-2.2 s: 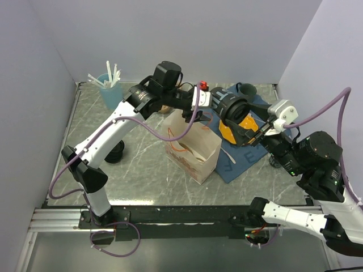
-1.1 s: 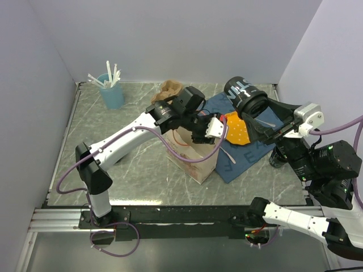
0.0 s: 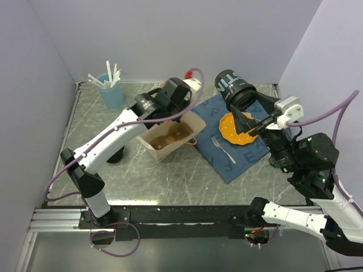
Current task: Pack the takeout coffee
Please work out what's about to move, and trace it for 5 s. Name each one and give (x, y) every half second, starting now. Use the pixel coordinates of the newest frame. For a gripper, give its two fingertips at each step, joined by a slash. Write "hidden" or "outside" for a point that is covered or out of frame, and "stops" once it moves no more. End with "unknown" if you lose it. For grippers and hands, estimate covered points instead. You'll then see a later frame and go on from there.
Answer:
paper bag with orange handles: (171, 136) (159, 141) (164, 149) (167, 155) (167, 155) (165, 153) (168, 143) (173, 147) (173, 149) (170, 145) (167, 137)
black lidded coffee cup: (235, 89) (228, 89) (220, 92) (214, 96) (219, 97) (220, 97) (213, 99) (197, 103) (191, 114) (188, 123) (181, 127)
brown pulp cup carrier: (171, 137) (161, 145) (164, 153) (167, 159) (167, 159) (166, 157) (166, 147) hidden hidden hidden (169, 142)
robot's left gripper: (177, 111)/(177, 111) (145, 110)/(145, 110) (140, 134)/(147, 126) (140, 104)/(153, 106) (166, 107)/(173, 117) (169, 117)/(170, 120) (155, 108)/(155, 108) (146, 120)/(148, 119) (141, 118)/(152, 115) (149, 117)/(149, 117) (149, 103)/(149, 103)
robot's right gripper: (229, 102)/(250, 90) (223, 102)/(244, 89) (216, 104)/(236, 91) (210, 108)/(228, 94) (215, 109)/(234, 95) (215, 109)/(234, 96) (211, 109)/(230, 96) (197, 114)/(212, 98) (192, 122)/(204, 105) (190, 131)/(201, 114) (181, 134)/(192, 116)

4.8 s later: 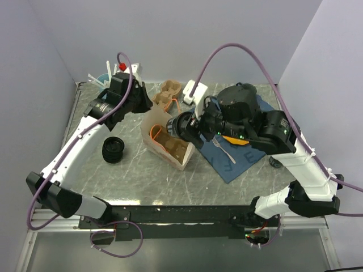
paper bag with orange handles: (167, 138) (166, 137) (167, 142) (172, 147) (174, 147) (175, 145) (177, 144) (179, 144) (175, 146) stops
black lidded coffee cup: (181, 126) (179, 133) (177, 141) hidden hidden hidden hidden hidden hidden hidden hidden
robot's left gripper: (151, 104)/(151, 104) (147, 108)/(147, 108) (142, 119)/(142, 119) (146, 125)/(146, 125) (149, 130)/(149, 130) (150, 132)/(150, 132) (153, 129)/(153, 129) (156, 128)/(156, 128) (147, 126)/(154, 130) (144, 134)/(151, 136) (148, 136)/(148, 136)
robot's right gripper: (182, 133)/(193, 115) (174, 140)/(183, 122) (175, 149)/(183, 131) (171, 155)/(177, 138) (176, 155)/(181, 138) (176, 156)/(179, 140) (181, 147)/(187, 131) (181, 148)/(185, 132) (179, 152)/(182, 136) stops

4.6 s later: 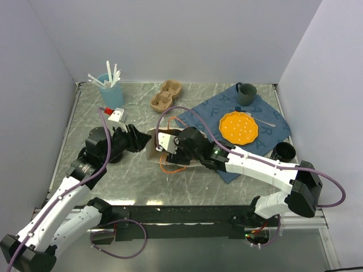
paper bag with orange handles: (175, 146) (174, 144) (173, 142) (172, 143) (171, 144) (171, 144) (170, 143) (169, 143) (167, 141) (164, 140) (162, 138)
robot's left gripper: (145, 134)/(150, 136) (147, 135)/(147, 135) (147, 137)/(147, 137) (148, 141)/(148, 141) (148, 141)/(148, 141) (147, 142)/(147, 142) (148, 142)/(148, 142) (148, 143)/(148, 143) (146, 141)/(146, 141) stops
robot's right gripper: (177, 153)/(181, 138) (180, 151)/(183, 135) (178, 145)/(179, 130) (175, 144)/(175, 129) (173, 145)/(174, 130) (176, 147)/(177, 132) (176, 145)/(177, 130) (174, 144)/(176, 130) (169, 142)/(173, 128) (168, 139)/(172, 125) (165, 137)/(169, 124)

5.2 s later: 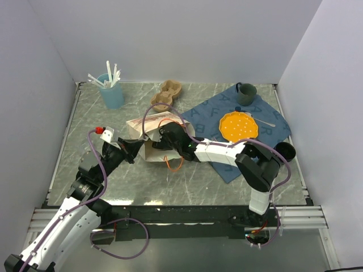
paper bag with orange handles: (161, 138) (163, 139) (168, 139) (171, 142) (171, 142) (170, 140) (169, 136) (169, 133) stops
brown pulp cup carrier: hidden (163, 140) (166, 143) (168, 146) (168, 146) (168, 145) (168, 144) hidden hidden hidden hidden
robot's left gripper: (143, 140)/(143, 140) (144, 139)/(144, 139) (143, 137)/(143, 137) (144, 136)/(144, 136) (144, 130)/(145, 130) (137, 121)/(147, 121) (126, 110)/(142, 110) (100, 92)/(120, 89) (86, 82)/(101, 74) (87, 87)/(92, 80) (89, 77)/(91, 74)
robot's right gripper: (165, 138)/(169, 124) (169, 141)/(175, 124) (174, 146)/(178, 129) (178, 155)/(182, 138) (176, 150)/(180, 133) (174, 143)/(178, 127) (170, 133)/(174, 119) (165, 120)/(178, 104) (198, 150)/(213, 135) (196, 144)/(214, 131) (188, 141)/(206, 126)

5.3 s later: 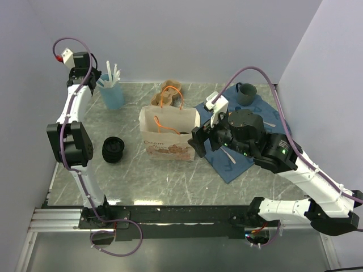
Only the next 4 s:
white wrapped straw: (102, 83) (102, 83) (101, 79) (95, 63) (101, 69) (124, 96) hidden hidden hidden
robot's left gripper: (92, 76)/(95, 73) (93, 75)/(93, 75) (91, 68)/(91, 68) (84, 39)/(84, 39) (96, 56)/(96, 56) (117, 83)/(117, 83) (136, 104)/(136, 104) (127, 106)/(138, 100) (120, 129)/(132, 131)
robot's right gripper: (189, 139)/(207, 124) (190, 137)/(208, 122) (193, 137)/(211, 122) (200, 137)/(219, 121) (210, 140)/(229, 125) (222, 146)/(241, 134) (223, 147)/(243, 136) (219, 148)/(239, 139) (215, 149)/(235, 142)

